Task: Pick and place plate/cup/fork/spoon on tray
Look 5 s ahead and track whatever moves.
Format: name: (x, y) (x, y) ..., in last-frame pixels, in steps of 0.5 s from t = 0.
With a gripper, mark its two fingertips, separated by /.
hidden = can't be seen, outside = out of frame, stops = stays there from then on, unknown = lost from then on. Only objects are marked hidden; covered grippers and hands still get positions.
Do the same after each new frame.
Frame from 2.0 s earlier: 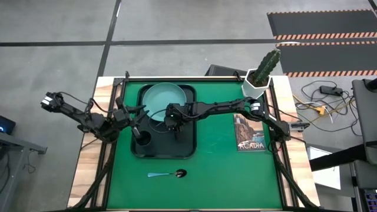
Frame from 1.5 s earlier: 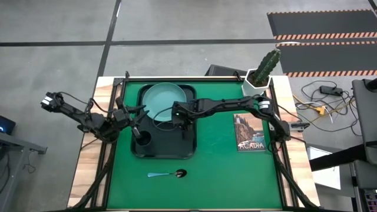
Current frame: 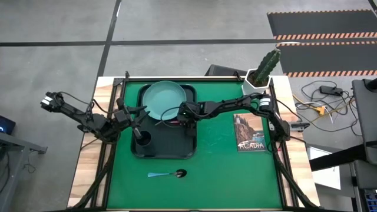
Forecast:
fork with pink handle: (170, 122) (171, 123) (177, 128) (179, 127) (181, 125) (179, 125) (179, 127) (178, 125) (174, 132) (172, 138) (171, 138)
left gripper: (147, 106)/(150, 111) (147, 106)/(150, 111) (149, 107)/(152, 112) (156, 113)/(158, 120) (163, 118)/(165, 128) (166, 118)/(170, 128) (170, 119)/(172, 124) (169, 117)/(171, 119) (166, 112)/(168, 114) (163, 110)/(164, 112) (159, 108)/(160, 110)
right gripper: (179, 121)/(179, 124) (181, 122)/(181, 125) (191, 128)/(191, 131) (192, 130)/(192, 132) (194, 131)/(193, 133) (192, 129)/(191, 131) (191, 130)/(190, 133) (187, 125)/(189, 131) (184, 119)/(186, 126) (182, 121)/(183, 129) (180, 128)/(180, 135)

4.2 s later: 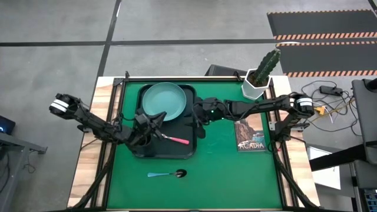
fork with pink handle: (172, 138) (172, 138) (171, 138) (171, 137) (170, 133) (169, 128) (169, 125) stops
left gripper: (165, 111)/(167, 113) (161, 109)/(163, 111) (157, 107)/(159, 109) (154, 105)/(156, 107) (154, 106)/(156, 107) (154, 106)/(156, 108) (155, 109)/(157, 112) (158, 118)/(159, 121) (161, 127)/(162, 130) (162, 139)/(163, 143) (162, 153)/(164, 158)
right gripper: (184, 117)/(184, 125) (181, 124)/(182, 131) (179, 131)/(179, 137) (177, 136)/(177, 141) (176, 131)/(176, 136) (175, 126)/(175, 130) (178, 125)/(178, 129) (186, 129)/(186, 135) (193, 133)/(194, 140) (197, 135)/(197, 141) (198, 135)/(198, 141)

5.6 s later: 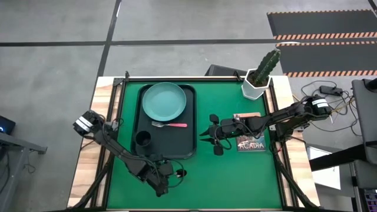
spoon with blue handle: (167, 174) (172, 170) (176, 163) (178, 141) (181, 139) (184, 139) (184, 141) (181, 149) (181, 155) (187, 148) (191, 139)
left gripper: (162, 170)/(164, 177) (167, 168)/(168, 173) (171, 162)/(172, 165) (174, 144)/(175, 146) (176, 142)/(178, 144) (178, 142)/(180, 143) (179, 142)/(180, 144) (177, 148)/(179, 150) (180, 153)/(180, 156) (187, 146)/(187, 148) (192, 138)/(192, 140)
right gripper: (199, 135)/(199, 140) (200, 137)/(200, 142) (199, 140)/(199, 145) (195, 142)/(195, 148) (189, 135)/(187, 145) (186, 135)/(184, 145) (185, 138)/(184, 145) (189, 141)/(189, 145) (195, 142)/(196, 145) stops

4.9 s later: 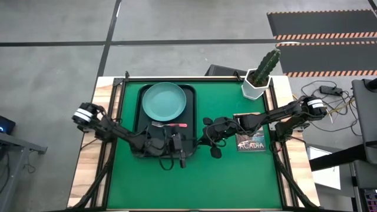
spoon with blue handle: (191, 140) (191, 136) (191, 127) (197, 131) (197, 130) (195, 130) hidden hidden hidden (173, 131) (171, 132)
left gripper: (192, 138)/(193, 141) (191, 135)/(192, 137) (186, 128)/(188, 130) (182, 120)/(184, 122) (180, 118)/(184, 120) (177, 117)/(181, 120) (169, 116)/(175, 121) (157, 107)/(163, 112) (153, 105)/(159, 111) stops
right gripper: (196, 141)/(196, 144) (193, 135)/(194, 139) (193, 124)/(193, 131) (193, 122)/(194, 130) (190, 123)/(191, 128) (187, 123)/(187, 127) (183, 123)/(183, 126) (181, 121)/(181, 124) (177, 124)/(177, 127) (176, 129)/(176, 132) (175, 131)/(174, 135)

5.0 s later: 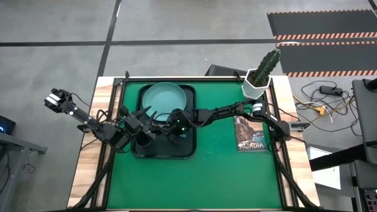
left gripper: (151, 106)/(157, 111) (151, 106)/(157, 111) (151, 107)/(157, 112) (151, 107)/(157, 112) (151, 107)/(157, 112) (149, 106)/(155, 112) (147, 106)/(153, 111) (143, 162)/(143, 167) (155, 156)/(153, 160) (151, 143)/(150, 146) (146, 140)/(146, 142)
right gripper: (175, 131)/(174, 135) (175, 131)/(174, 140) (176, 131)/(175, 140) (177, 134)/(177, 141) (178, 135)/(178, 141) (178, 132)/(178, 139) (178, 130)/(179, 137) (192, 133)/(192, 140) (206, 128)/(206, 131) (214, 120)/(214, 122) (225, 119)/(225, 121)

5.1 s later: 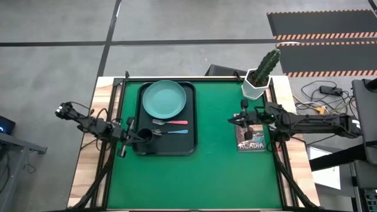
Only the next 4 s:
right gripper: (227, 120)/(228, 121) (235, 118)/(235, 120) (236, 120)/(236, 122) (237, 122)/(238, 125) stops

